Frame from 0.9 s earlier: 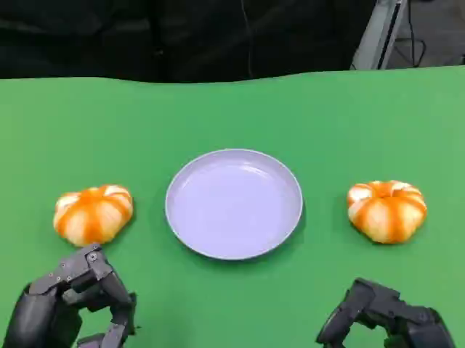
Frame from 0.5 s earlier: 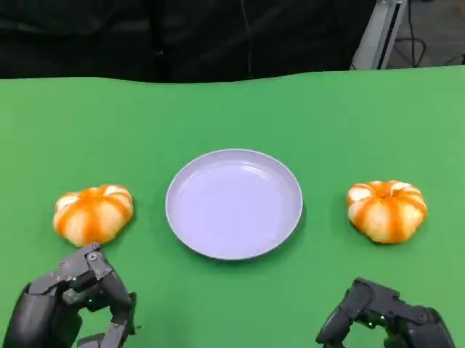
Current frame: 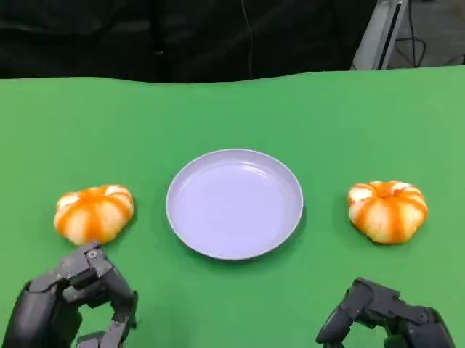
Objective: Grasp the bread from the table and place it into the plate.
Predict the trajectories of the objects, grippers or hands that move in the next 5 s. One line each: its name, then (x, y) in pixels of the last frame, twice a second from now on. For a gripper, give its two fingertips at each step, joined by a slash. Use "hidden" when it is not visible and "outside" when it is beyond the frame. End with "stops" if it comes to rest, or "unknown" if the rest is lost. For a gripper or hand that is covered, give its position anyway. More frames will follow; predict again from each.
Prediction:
orange striped bread roll: (94, 215) (94, 215) (94, 215) (94, 215) (94, 215) (94, 215) (94, 215) (95, 214) (109, 204) (146, 158) (207, 158)
left gripper: (134, 293)/(134, 326) (153, 299)/(157, 253) (146, 296)/(147, 208) (134, 271)/(137, 170) (124, 238)/(128, 155) (119, 233)/(123, 158) (111, 233)/(116, 184) (111, 230)/(119, 194) (128, 221)/(138, 189) (171, 177)/(177, 145) (231, 182)/(239, 147)
right gripper: (328, 346)/(319, 341) (327, 345)/(318, 340) (324, 342)/(315, 337) (322, 341)/(313, 337) (321, 346)/(312, 343) stops

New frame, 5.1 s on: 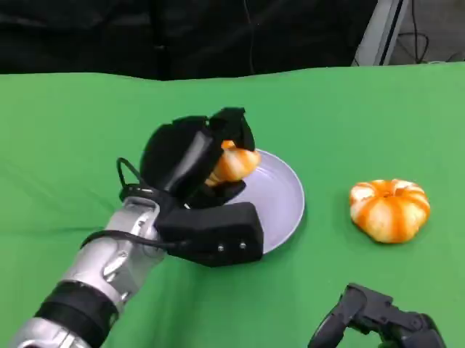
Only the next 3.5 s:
orange striped bread roll: (221, 160) (233, 182) (240, 219) stops
left gripper: (244, 185)/(252, 149) (251, 207)/(264, 172) (240, 212)/(258, 140) (229, 216)/(242, 138) (194, 228)/(210, 185) (148, 262)/(169, 254) (135, 291)/(144, 306) (137, 298)/(138, 339)
right gripper: (320, 347)/(310, 347) (319, 347)/(309, 346) (318, 347)/(308, 344) (319, 347)/(309, 345) (321, 347)/(311, 347) (322, 347)/(312, 345) (328, 347)/(318, 343) (328, 347)/(319, 343)

